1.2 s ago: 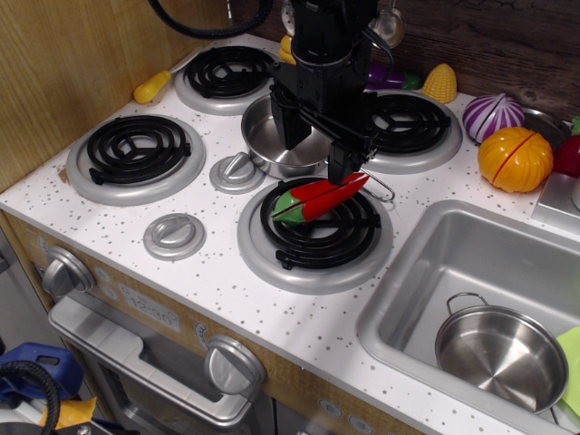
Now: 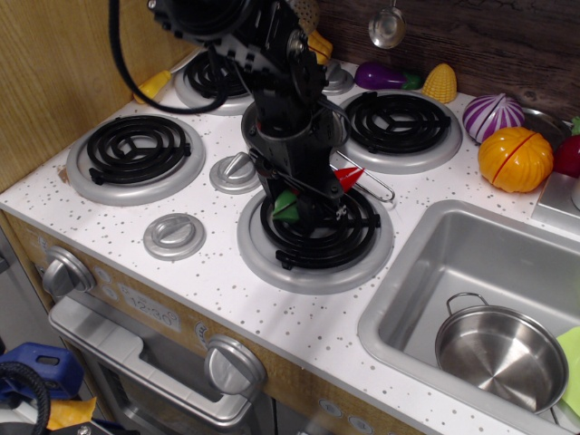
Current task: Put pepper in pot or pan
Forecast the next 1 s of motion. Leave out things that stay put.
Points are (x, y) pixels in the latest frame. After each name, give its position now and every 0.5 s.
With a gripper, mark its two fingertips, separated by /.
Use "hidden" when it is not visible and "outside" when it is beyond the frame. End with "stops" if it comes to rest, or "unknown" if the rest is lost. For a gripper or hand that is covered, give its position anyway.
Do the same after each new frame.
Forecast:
red toy chili pepper: (316, 195) (297, 141) (277, 102)
black robot gripper: (289, 201)/(312, 227) (271, 145)/(290, 172) (253, 104)/(267, 131)

